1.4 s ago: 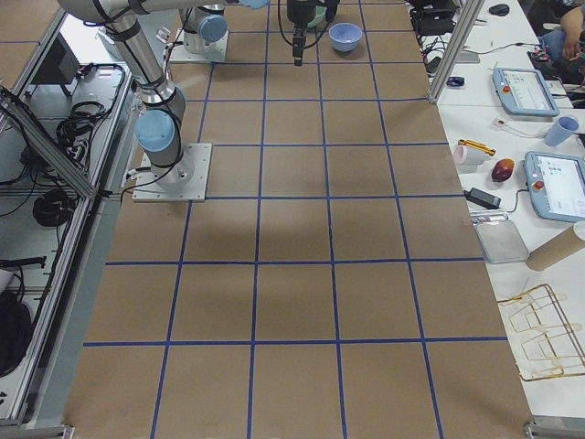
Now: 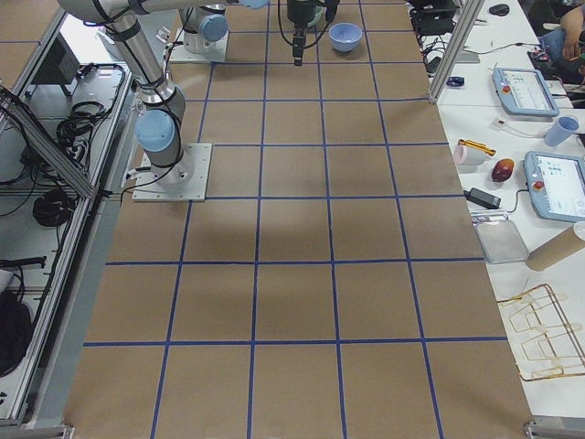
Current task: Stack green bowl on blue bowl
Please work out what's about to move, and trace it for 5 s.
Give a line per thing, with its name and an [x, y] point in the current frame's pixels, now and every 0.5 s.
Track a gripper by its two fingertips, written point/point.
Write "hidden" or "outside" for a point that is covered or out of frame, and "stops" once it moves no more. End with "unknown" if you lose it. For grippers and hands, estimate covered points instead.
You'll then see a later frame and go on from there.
green bowl: [309, 15] hidden hidden hidden hidden hidden hidden hidden [346, 16] [346, 20] [346, 25]
right gripper: [302, 12]/[304, 13] outside outside outside outside outside outside outside [336, 12]/[340, 13] stops

